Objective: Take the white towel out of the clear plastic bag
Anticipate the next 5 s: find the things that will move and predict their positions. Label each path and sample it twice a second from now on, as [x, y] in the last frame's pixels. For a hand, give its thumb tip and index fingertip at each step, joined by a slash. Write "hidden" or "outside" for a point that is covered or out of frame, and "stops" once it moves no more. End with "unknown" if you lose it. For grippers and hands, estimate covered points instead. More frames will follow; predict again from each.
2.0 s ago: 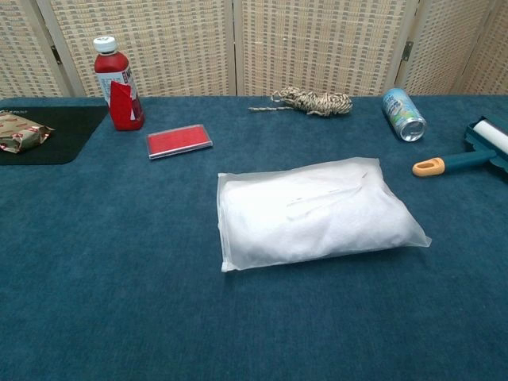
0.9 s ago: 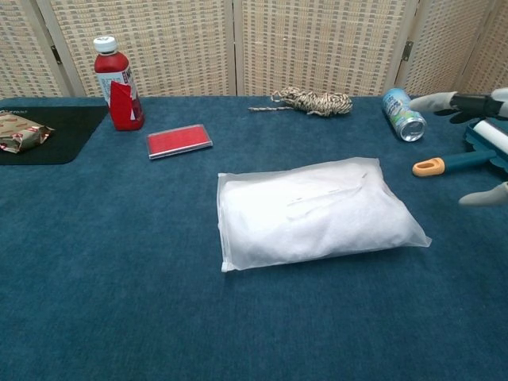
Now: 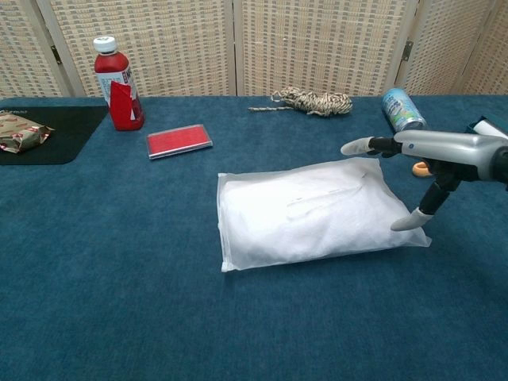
white towel: [314, 214] [305, 217] [302, 216] [318, 189] [338, 153] [340, 120] [316, 97] [291, 83] [275, 72] [264, 70] [256, 67]
clear plastic bag: [316, 214] [308, 217] [302, 216] [318, 190] [338, 154] [341, 120] [317, 97] [292, 83] [277, 72] [266, 70] [255, 67]
left robot hand: outside outside outside outside outside [57, 129]/[68, 87] [89, 97]/[101, 44] [106, 89]/[119, 25] [126, 89]/[142, 17] [140, 88]/[153, 13] [144, 94]/[155, 10]
right robot hand: [392, 228]/[342, 151] [366, 238]/[321, 167] [353, 236]/[314, 175] [366, 199]/[342, 149] [393, 164]/[373, 113] [409, 141]/[388, 79] [394, 130]/[376, 59] [373, 120]/[357, 46] [358, 113]/[346, 38] [347, 111]/[337, 36] [337, 105]/[327, 29]

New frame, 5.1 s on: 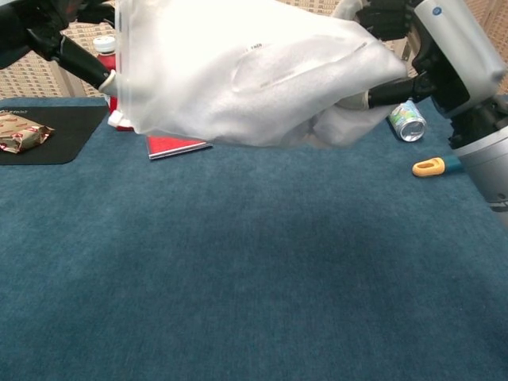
white towel: [254, 66] [246, 70] [247, 71] [251, 81] [243, 99] [221, 132] [175, 157] [163, 163] [160, 163] [158, 170] [157, 174]
clear plastic bag: [253, 66] [244, 71] [246, 73] [253, 83] [253, 104] [233, 135] [181, 160] [169, 166] [166, 166] [164, 173] [163, 177]
left robot hand: [144, 95]/[155, 10] [148, 97]/[159, 8] [157, 85]/[167, 5] [151, 86]/[165, 4] [140, 88]/[169, 10] [129, 97]/[152, 25] [121, 109]/[146, 40] [118, 111]/[146, 52] [114, 112]/[145, 62] [107, 125]/[137, 77] [106, 133]/[137, 87]
right robot hand: [335, 103]/[325, 28] [328, 101]/[317, 28] [328, 101]/[319, 30] [329, 109]/[317, 40] [331, 126]/[312, 54] [322, 131]/[310, 73] [327, 139]/[318, 87] [335, 148]/[326, 97] [331, 158]/[321, 109] [314, 173]/[301, 127] [295, 186]/[288, 147]

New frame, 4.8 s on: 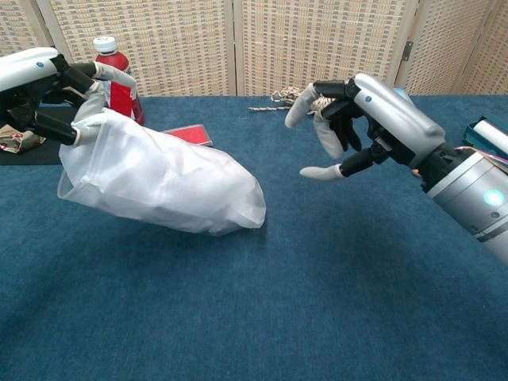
white towel: [157, 174] [158, 175] [160, 177] [161, 178] [161, 179] [160, 181] [160, 182] [173, 179] [172, 172] [153, 187] [143, 198]
clear plastic bag: [163, 176] [164, 178] [165, 179] [166, 180] [166, 181] [166, 183] [167, 183] [189, 181] [247, 173] [306, 171] [333, 165]
left robot hand: [105, 130]/[135, 84] [109, 137]/[139, 90] [110, 140]/[140, 94] [111, 142]/[141, 96] [112, 145]/[140, 98] [111, 147]/[140, 100] [110, 148]/[138, 101] [103, 141]/[128, 97] [97, 133]/[118, 92] [77, 137]/[98, 98] [60, 146]/[81, 108]
right robot hand: [301, 172]/[288, 125] [286, 206]/[289, 180] [282, 226]/[286, 202] [275, 230]/[278, 207] [265, 230]/[269, 208] [252, 229]/[257, 208] [251, 215]/[258, 209] [287, 204]/[294, 200] [352, 168]/[359, 165] [404, 154]/[411, 150] [427, 146]/[434, 142]

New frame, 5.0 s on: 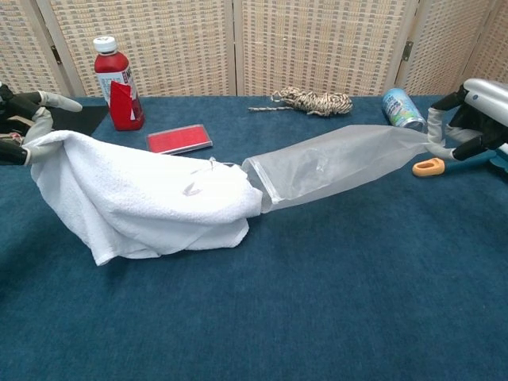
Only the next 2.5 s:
white towel: [143, 198] [139, 194] [146, 207] [149, 214] stops
clear plastic bag: [333, 165] [355, 161] [353, 178] [352, 187] stops
left robot hand: [60, 146]/[81, 108] [56, 140]/[75, 102] [58, 149]/[72, 92] [45, 157]/[55, 78] [24, 160]/[33, 67] outside
right robot hand: [427, 146]/[434, 142] [451, 141]/[459, 137] [451, 152]/[445, 95] [465, 154]/[451, 63] [486, 149]/[471, 54] outside

